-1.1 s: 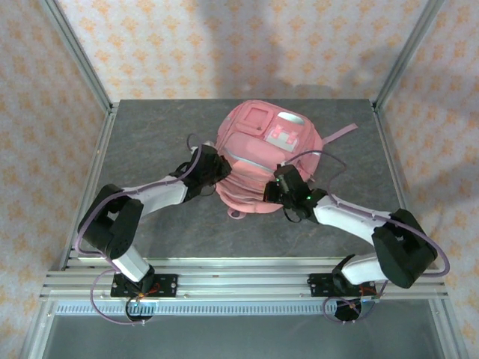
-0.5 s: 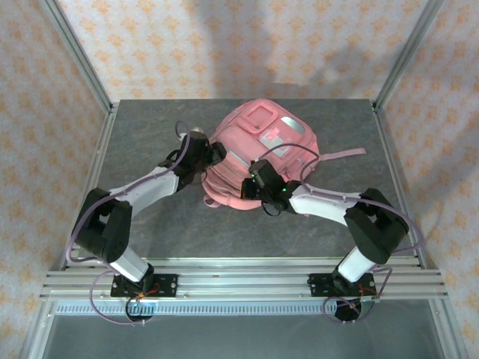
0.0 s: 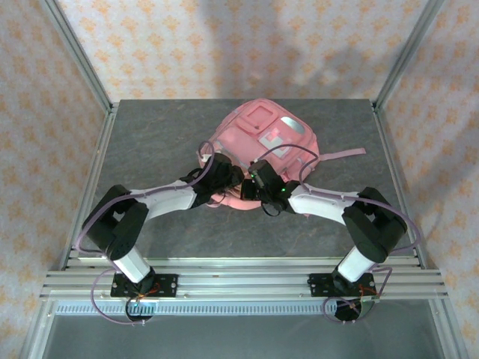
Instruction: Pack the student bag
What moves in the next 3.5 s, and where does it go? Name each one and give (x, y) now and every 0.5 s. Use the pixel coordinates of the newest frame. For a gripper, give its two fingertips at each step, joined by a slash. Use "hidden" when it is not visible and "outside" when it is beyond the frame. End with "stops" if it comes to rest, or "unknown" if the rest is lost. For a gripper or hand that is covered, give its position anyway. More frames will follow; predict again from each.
pink backpack: (259, 153) (259, 153) (256, 153) (247, 150) (242, 149) stops
robot's left gripper: (233, 177)/(240, 173) (237, 173)/(237, 173) (236, 171)/(236, 171) (210, 153)/(210, 153) (186, 141)/(205, 133) (153, 145)/(181, 135) (135, 169)/(163, 159) (130, 176)/(157, 167)
robot's right gripper: (244, 188)/(244, 188) (250, 185)/(250, 185) (261, 179)/(266, 180) (278, 175)/(289, 179) (274, 172)/(297, 181) (296, 133)/(321, 146) (347, 158)/(372, 175) (343, 168)/(367, 183)

